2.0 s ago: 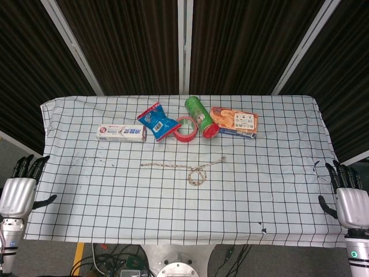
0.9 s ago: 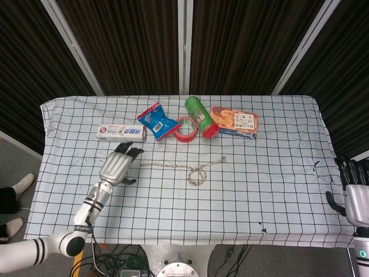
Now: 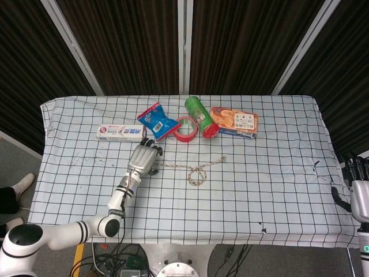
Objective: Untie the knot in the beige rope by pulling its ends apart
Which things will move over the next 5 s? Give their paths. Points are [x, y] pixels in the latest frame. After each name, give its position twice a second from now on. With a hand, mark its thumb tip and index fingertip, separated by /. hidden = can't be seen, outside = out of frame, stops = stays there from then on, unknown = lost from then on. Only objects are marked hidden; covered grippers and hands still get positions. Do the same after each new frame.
left robot hand: [157, 171]/[161, 155] [157, 168]/[160, 156] [157, 167]/[160, 157] [159, 166]/[161, 158] [159, 165]/[161, 159] [160, 164]/[161, 161] [161, 163]/[162, 161] [157, 164]/[158, 161] [154, 165]/[155, 163] stops
right robot hand: [333, 188]/[344, 156] [332, 188]/[344, 156] [332, 188]/[343, 156] [331, 188]/[342, 157] [331, 188]/[341, 157] [331, 189]/[341, 158] [331, 189]/[341, 158] [327, 186]/[334, 155] [307, 176]/[307, 145] [269, 166]/[261, 137] [230, 162]/[216, 137]

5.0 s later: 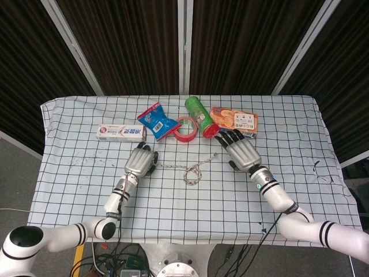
right robot hand: [230, 162]/[216, 137] [221, 164]/[208, 141] [219, 165]/[208, 144] [218, 163]/[209, 148] [216, 163]/[209, 151] [217, 163]/[211, 154] [217, 163]/[212, 156] [216, 162]/[213, 158] stops

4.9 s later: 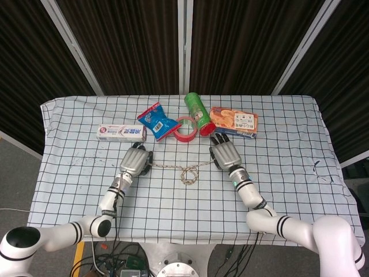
beige rope: [184, 170] [184, 169] [184, 170] [189, 170] [191, 171] [195, 177] [197, 177] [198, 174] stops
left robot hand: [150, 165]/[151, 163] [144, 163]/[145, 161] [130, 163]/[131, 160] [115, 162]/[115, 159] [103, 164]/[103, 162] [110, 166]/[110, 163] [113, 165]/[113, 162] [114, 165]/[114, 163] [114, 165]/[115, 163] [113, 166]/[114, 164] [111, 166]/[112, 164]
right robot hand: [215, 162]/[214, 159] [219, 162]/[218, 160] [238, 169]/[237, 167] [264, 174]/[263, 171] [277, 178]/[277, 175] [277, 182]/[277, 179] [280, 184]/[280, 182] [284, 183]/[284, 180] stops

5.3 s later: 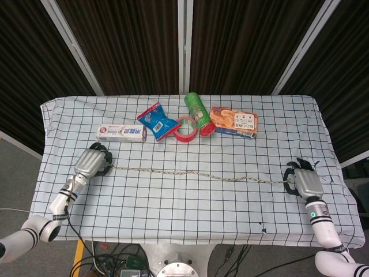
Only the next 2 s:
left robot hand: [110, 166]/[110, 163] [107, 163]/[107, 159] [101, 162]/[100, 151] [84, 175]/[79, 153] [68, 192]/[59, 164]
right robot hand: [285, 183]/[284, 180] [287, 185]/[286, 174] [297, 185]/[300, 161] [311, 188]/[322, 156] [314, 197]/[326, 167]

